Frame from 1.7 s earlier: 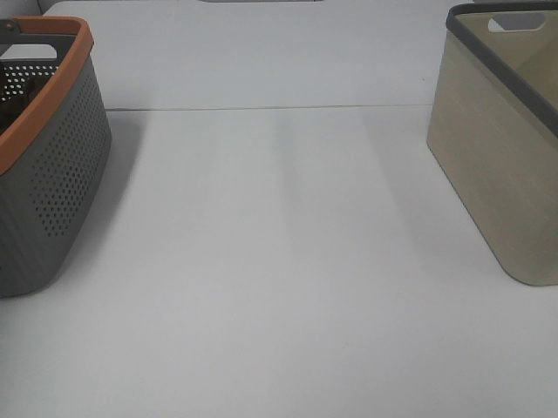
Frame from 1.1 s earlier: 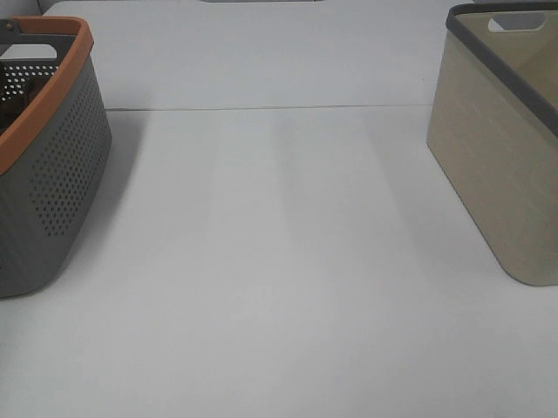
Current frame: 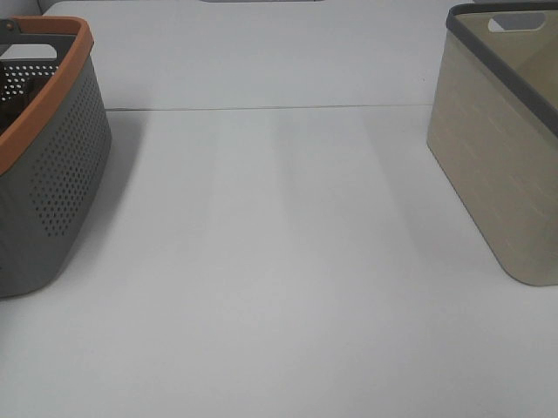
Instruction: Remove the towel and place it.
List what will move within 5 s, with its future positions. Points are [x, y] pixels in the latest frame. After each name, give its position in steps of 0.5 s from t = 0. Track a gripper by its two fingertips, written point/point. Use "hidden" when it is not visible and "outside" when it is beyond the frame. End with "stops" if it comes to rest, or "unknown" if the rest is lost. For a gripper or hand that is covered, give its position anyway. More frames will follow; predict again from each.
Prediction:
brown towel: [4, 126] [4, 126] [4, 126] [30, 43] [86, 26] [219, 32] [247, 58] [246, 89] [245, 103] [247, 103] [249, 98]
right gripper: outside outside outside outside outside outside outside outside outside [556, 170]/[537, 141] [473, 184]/[447, 152]

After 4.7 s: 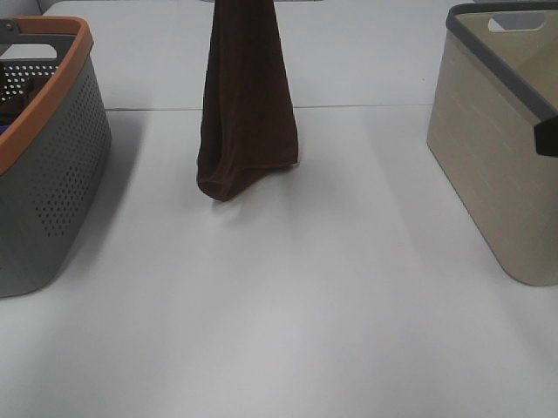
brown towel: [247, 103] [250, 93] [256, 91] [261, 91] [264, 91] [270, 90] [273, 89] [273, 89] [272, 90] [271, 91] [260, 90]
right gripper: [556, 170]/[537, 141] [399, 197]/[369, 161] [283, 206]/[276, 165] [227, 186]/[235, 148] [224, 156]/[240, 131] [238, 152]/[261, 140] [256, 143]/[279, 143] [264, 152]/[277, 151] [278, 154]/[287, 151] [293, 152]/[301, 149] [317, 107]/[323, 103]

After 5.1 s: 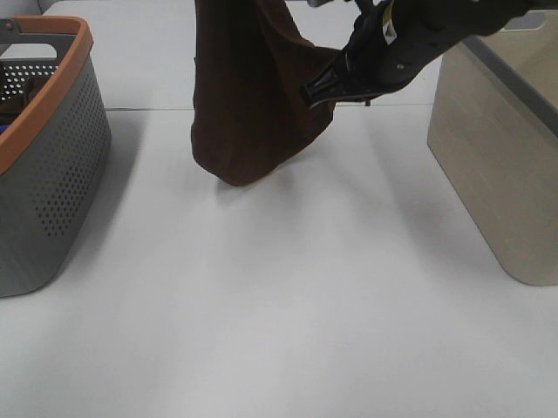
brown towel: [255, 89] [298, 77] [283, 74] [282, 70] [295, 64] [292, 69] [289, 104] [294, 135] [294, 144] [295, 154] [278, 166]
left gripper: outside outside outside outside outside outside [172, 64]/[179, 64] [172, 118]/[179, 118] [166, 134]/[173, 134] [160, 150]/[167, 150] [144, 176]/[150, 176]
right gripper: [324, 89]/[330, 85] [380, 9]/[387, 7] outside outside outside outside [403, 79]/[410, 81] [406, 117]/[413, 119] [406, 129]/[413, 130] [406, 141]/[413, 141] [388, 166]/[395, 166]

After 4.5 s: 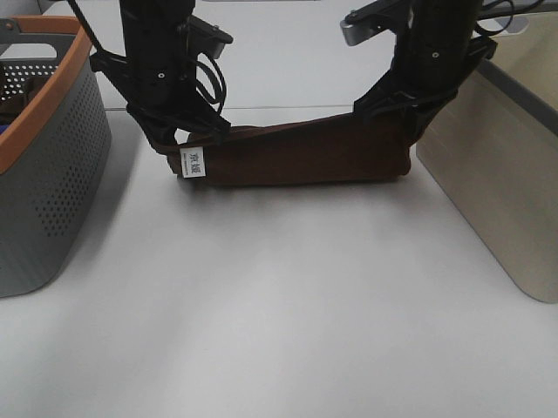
brown towel: [295, 154] [277, 166] [260, 179] [262, 198] [267, 218] [269, 237] [270, 250] stops
left gripper: [160, 152]/[167, 152] [142, 177]/[149, 177] [125, 203]/[132, 203] [123, 236]/[131, 236] [117, 256]/[131, 262] [90, 242]/[130, 267] [67, 190]/[131, 228] outside outside outside outside
right gripper: [406, 142]/[413, 142] [387, 168]/[394, 168] [367, 193]/[374, 193] [382, 233]/[389, 233] [396, 268]/[408, 265] [392, 283]/[419, 270] [392, 274]/[431, 256] [440, 209]/[487, 190] outside outside outside

